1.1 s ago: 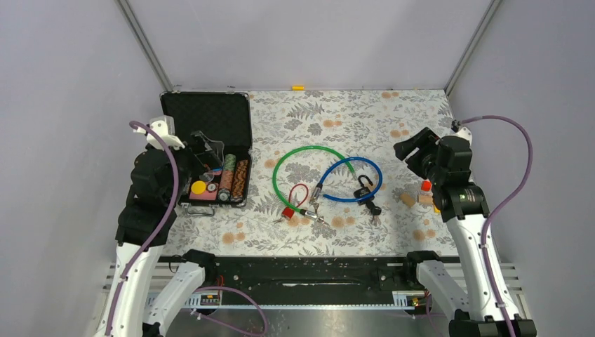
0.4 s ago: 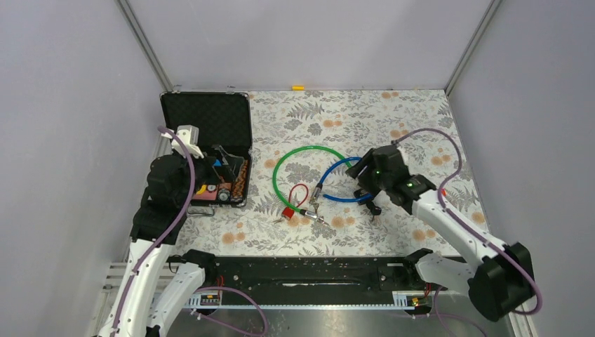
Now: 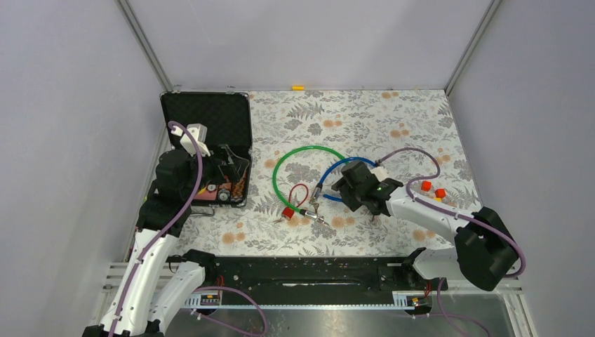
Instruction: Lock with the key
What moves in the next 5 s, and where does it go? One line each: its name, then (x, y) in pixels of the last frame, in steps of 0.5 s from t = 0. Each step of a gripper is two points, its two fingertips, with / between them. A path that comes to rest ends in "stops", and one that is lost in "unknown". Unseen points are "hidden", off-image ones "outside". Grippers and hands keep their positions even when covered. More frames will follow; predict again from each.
blue cable lock: (347, 182) (346, 181) (344, 174) (350, 146) (316, 122) (299, 112) (297, 110) (297, 110) (299, 106) (307, 122) (319, 151)
robot's left gripper: (223, 161)/(247, 160) (223, 161)/(248, 161) (222, 164)/(247, 163) (248, 165)/(267, 161) (288, 156)/(300, 154) (289, 131)/(294, 131) (285, 129)/(290, 129) (285, 130)/(286, 130) (284, 124)/(285, 124) (288, 133)/(289, 133) (284, 168)/(301, 162)
robot's right gripper: (334, 187)/(343, 198) (339, 192)/(346, 205) (345, 192)/(345, 192) (351, 157)/(352, 157) (328, 138)/(329, 137) (314, 127)/(315, 127) (312, 124)/(313, 124) (312, 124)/(313, 124) (311, 126)/(318, 125) (321, 128)/(321, 128) (334, 161)/(334, 161)

